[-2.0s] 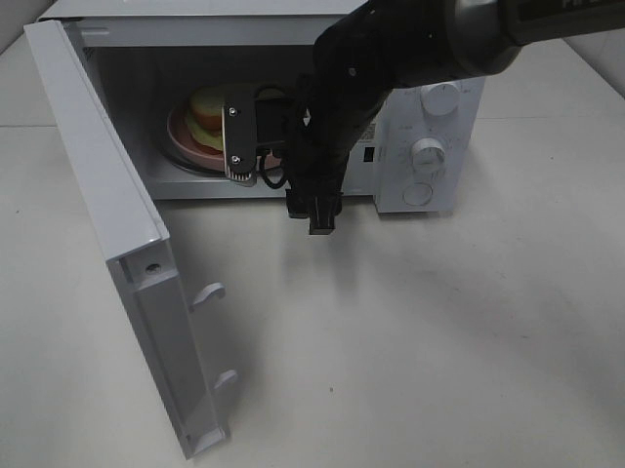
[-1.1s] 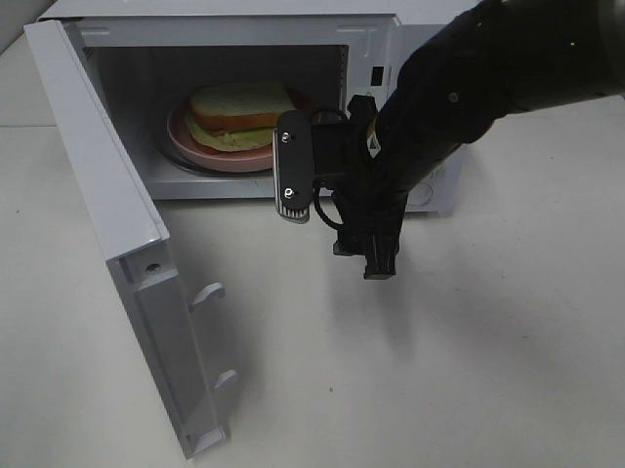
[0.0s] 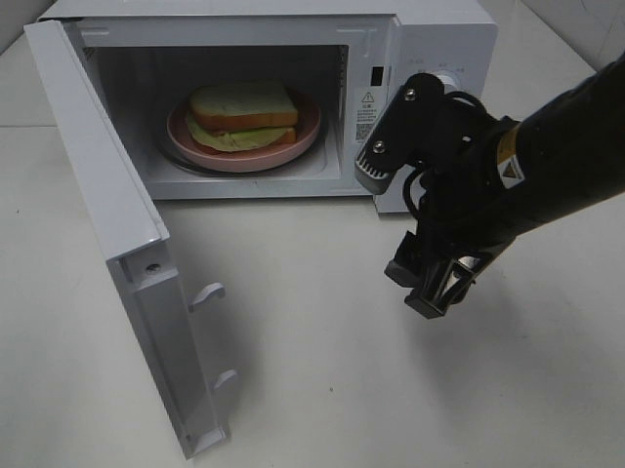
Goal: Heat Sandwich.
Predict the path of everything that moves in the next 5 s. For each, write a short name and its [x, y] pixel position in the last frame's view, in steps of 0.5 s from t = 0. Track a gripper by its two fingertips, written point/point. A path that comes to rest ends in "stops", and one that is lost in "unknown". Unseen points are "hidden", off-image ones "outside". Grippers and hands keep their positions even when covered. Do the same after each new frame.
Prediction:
right gripper: [393, 272]/[498, 129] [456, 285]/[586, 166] [545, 296]/[617, 241] [610, 316]/[623, 304] outside outside outside outside outside outside outside

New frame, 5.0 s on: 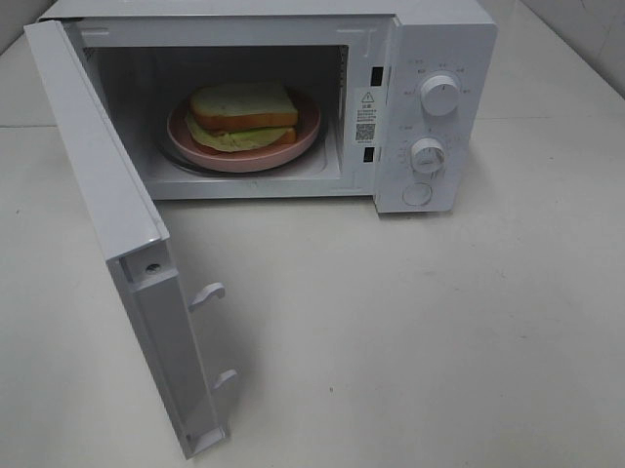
white microwave door: [123, 232] [123, 232] [123, 232] [123, 232] [123, 232] [123, 232] [123, 232] [123, 232] [133, 226] [181, 191] [216, 138]
left gripper: outside outside outside outside outside outside outside outside [58, 173]/[62, 180] [123, 167]/[128, 174] [178, 137]/[183, 144]

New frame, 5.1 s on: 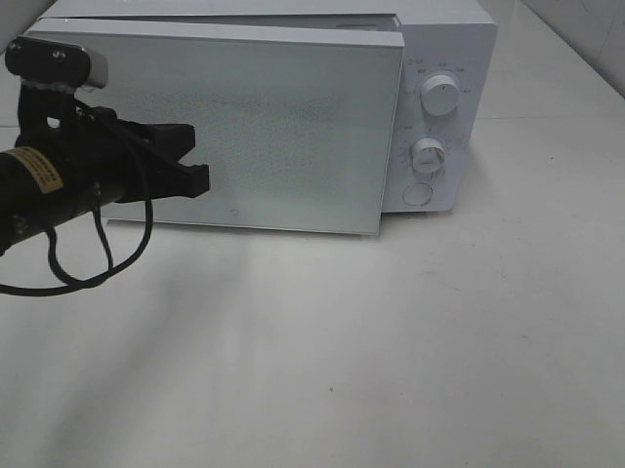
left gripper: [188, 131]/[194, 137] [255, 127]/[261, 133] [293, 115]/[300, 121] [332, 104]/[339, 109] [359, 102]/[366, 107] [363, 100]/[370, 104] [362, 101]/[368, 105] [361, 98]/[368, 102] [352, 108]/[359, 113] [343, 145]/[351, 151] [345, 239]/[352, 245]

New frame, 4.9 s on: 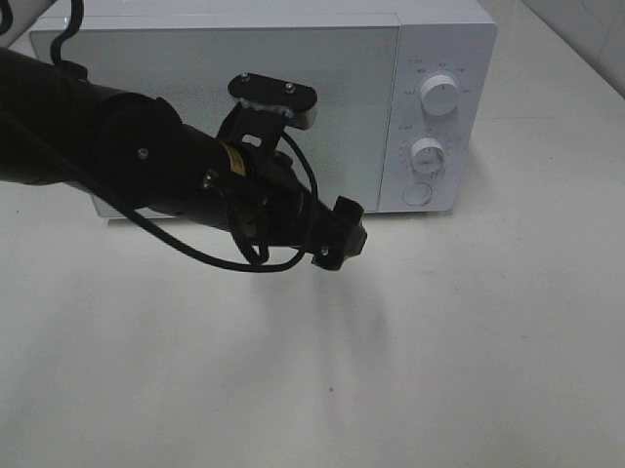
left gripper: [355, 232]/[362, 239] [303, 267]/[311, 271] [158, 227]/[166, 225] [76, 195]/[83, 192] outside outside outside outside outside outside outside

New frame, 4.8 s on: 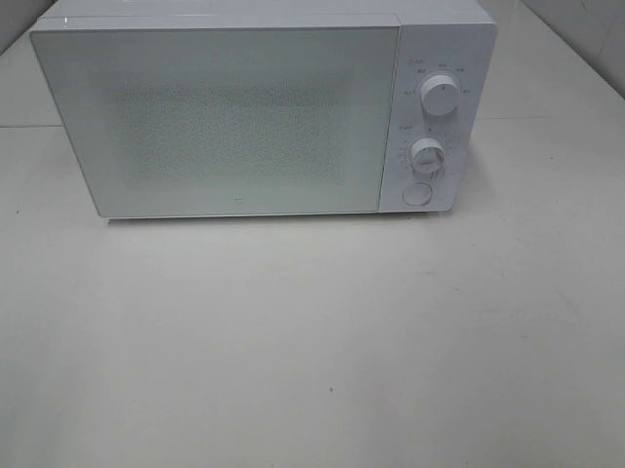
right gripper: outside outside outside outside outside outside outside [563, 120]/[603, 96] [549, 130]/[595, 123] [533, 153]/[594, 158] [475, 176]/[549, 180]

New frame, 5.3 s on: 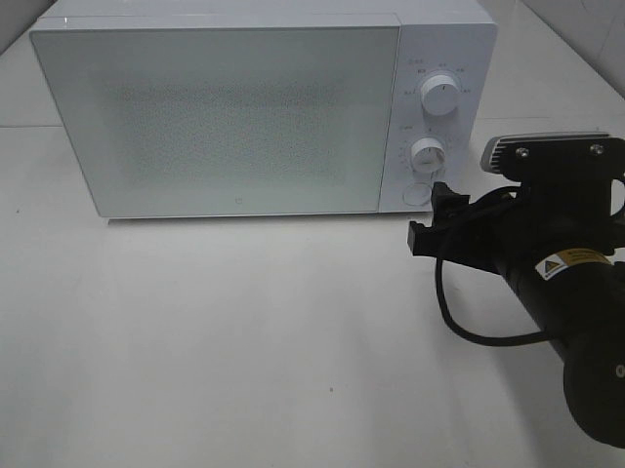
right gripper: [439, 190]/[522, 193] [436, 192]/[520, 195] [416, 192]/[496, 192] [430, 136]/[498, 138] [414, 143]/[480, 144] [406, 147]/[468, 147] [403, 151]/[463, 151] [399, 155]/[457, 155] [410, 155]/[444, 155] [410, 154]/[444, 156] [411, 150]/[443, 160]

